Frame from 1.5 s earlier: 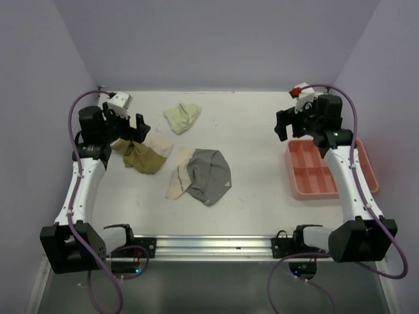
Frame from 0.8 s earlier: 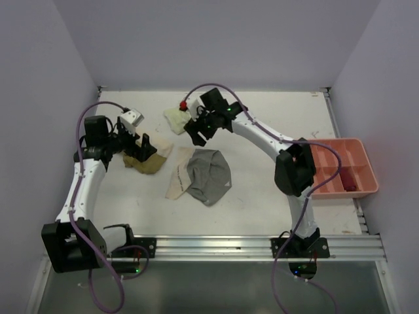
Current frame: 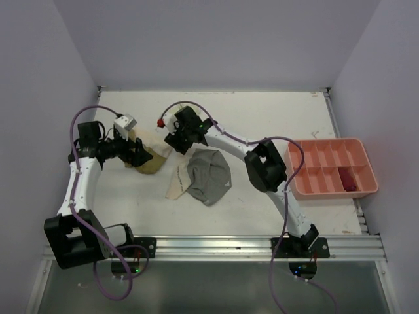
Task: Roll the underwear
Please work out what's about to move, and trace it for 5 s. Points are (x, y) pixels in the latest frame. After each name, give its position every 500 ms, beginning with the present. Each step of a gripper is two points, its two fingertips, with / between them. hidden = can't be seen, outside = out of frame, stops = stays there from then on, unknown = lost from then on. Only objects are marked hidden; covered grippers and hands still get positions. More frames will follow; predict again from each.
grey underwear with beige waistband: (202, 175) (206, 170) (210, 165) (215, 159) (224, 149) (227, 150) (227, 147) (221, 159) (216, 168) (214, 173) (215, 169)
robot's left gripper: (138, 146)/(152, 156) (138, 149)/(152, 159) (152, 153)/(162, 163) (163, 135)/(170, 147) (178, 135)/(182, 150) (191, 135)/(192, 144) (189, 142)/(189, 142) (178, 152)/(178, 152) (170, 166)/(170, 166) (178, 150)/(178, 150) (178, 132)/(187, 143)
robot's right gripper: (177, 151)/(183, 140) (181, 149)/(181, 149) (216, 127)/(216, 127) (226, 129)/(226, 128) (235, 121)/(235, 121) (239, 122)/(239, 122) (240, 120)/(240, 120) (249, 141)/(249, 140) (247, 158)/(247, 158) (239, 163)/(239, 163) (241, 140)/(244, 139)

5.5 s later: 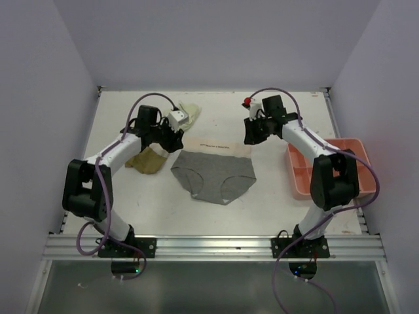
grey underwear with beige waistband: (215, 169) (214, 170) (213, 171) (213, 172) (211, 170) (201, 161) (202, 162) (203, 162) (206, 170) (207, 167) (207, 172)
robot's left gripper: (178, 140)/(183, 147) (180, 154)/(185, 159) (189, 130)/(194, 135) (182, 141)/(187, 147) (182, 159)/(187, 163) (185, 133)/(192, 140) (181, 140)/(188, 149) (179, 157)/(185, 165) (181, 159)/(187, 166) (189, 148)/(194, 154) (185, 155)/(191, 162)
robot's right gripper: (245, 143)/(246, 142) (245, 164)/(246, 164) (236, 178)/(238, 177) (228, 150)/(229, 150) (232, 164)/(232, 164) (223, 182)/(223, 182) (222, 145)/(223, 145) (226, 162)/(226, 162) (231, 180)/(232, 180) (226, 168)/(226, 168) (231, 180)/(231, 180)

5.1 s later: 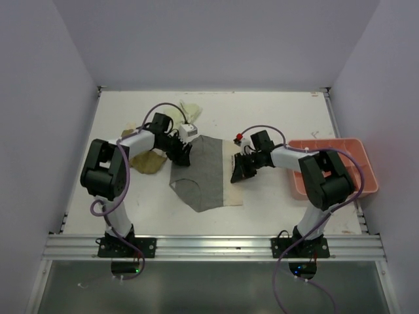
grey underwear with beige waistband: (208, 173) (208, 173) (208, 173) (208, 173) (208, 173) (208, 173) (208, 173) (207, 176) (208, 186) stops
robot's left gripper: (184, 157)/(190, 164) (187, 156)/(189, 168) (198, 201)/(196, 209) (197, 207)/(194, 212) (199, 205)/(195, 212) (197, 207)/(193, 214) (199, 210)/(197, 214) (198, 213)/(198, 213) (200, 229)/(200, 229) (207, 221)/(207, 221) (202, 201)/(202, 201)
robot's right gripper: (231, 181)/(232, 181) (226, 159)/(228, 158) (228, 166)/(228, 166) (242, 196)/(242, 194) (244, 208)/(242, 204) (241, 205)/(239, 201) (238, 202)/(238, 202) (239, 203)/(239, 203) (242, 213)/(242, 213) (247, 211)/(247, 211) (246, 193)/(246, 193)

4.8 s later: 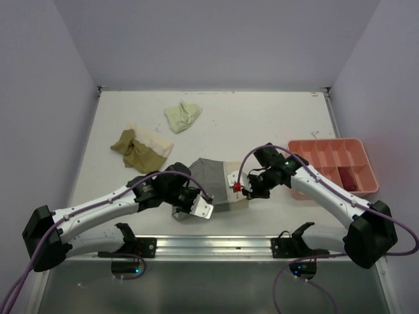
grey underwear with beige waistband: (211, 188) (209, 186) (209, 184) (209, 181) (210, 179) (211, 178) stops
robot's left gripper: (204, 209)/(204, 209) (203, 191)/(203, 191) (200, 171)/(200, 171) (197, 165)/(197, 165) (199, 158)/(199, 158) (201, 158)/(201, 158) (201, 142)/(201, 154) (197, 152)/(199, 160) (197, 179)/(199, 184) (194, 179)/(196, 182) (194, 190)/(193, 193)
robot's right gripper: (247, 199)/(247, 199) (244, 186)/(244, 186) (240, 168)/(240, 167) (237, 163)/(237, 163) (239, 161)/(239, 161) (240, 157)/(240, 157) (240, 157)/(241, 151) (228, 154)/(233, 150) (224, 183)/(229, 181) (222, 184)/(227, 184) (209, 174)/(213, 174)

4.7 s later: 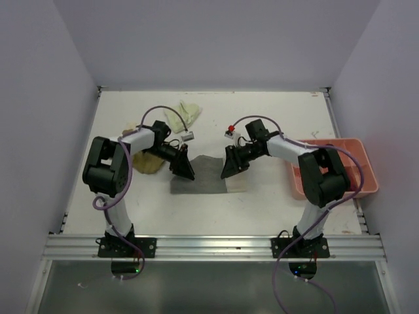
robot's left gripper: (195, 174)/(195, 178) (194, 192)/(193, 193) (192, 173)/(193, 182) (190, 187)/(191, 191) (187, 189)/(190, 188) (188, 174)/(190, 177) (187, 186)/(186, 188) (184, 185)/(186, 181) (185, 183)/(187, 183) (193, 179)/(193, 181) (177, 176)/(178, 176)
robot's right gripper: (221, 177)/(225, 176) (206, 180)/(211, 182) (204, 176)/(213, 179) (193, 179)/(200, 182) (193, 185)/(201, 190) (194, 177)/(202, 182) (193, 173)/(200, 177) (193, 175)/(201, 179) (194, 178)/(201, 183) stops

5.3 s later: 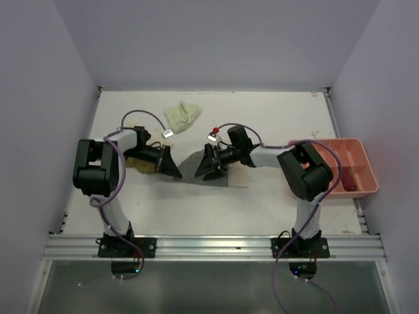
robot's left gripper: (181, 174)/(183, 176) (194, 175)/(199, 177) (193, 172)/(199, 175) (189, 153)/(195, 163) (173, 169)/(180, 183) (182, 171)/(188, 179) (198, 132)/(206, 144) (186, 159)/(191, 177) (184, 178)/(189, 196) (182, 179)/(186, 197) (181, 160)/(186, 177)
robot's right gripper: (196, 175)/(204, 179) (214, 179)/(222, 181) (216, 185)/(224, 188) (218, 139)/(226, 138) (227, 149)/(233, 147) (235, 175)/(236, 174) (225, 181)/(234, 179) (223, 146)/(233, 146) (231, 164)/(233, 164) (234, 175)/(243, 175) (235, 164)/(245, 161)

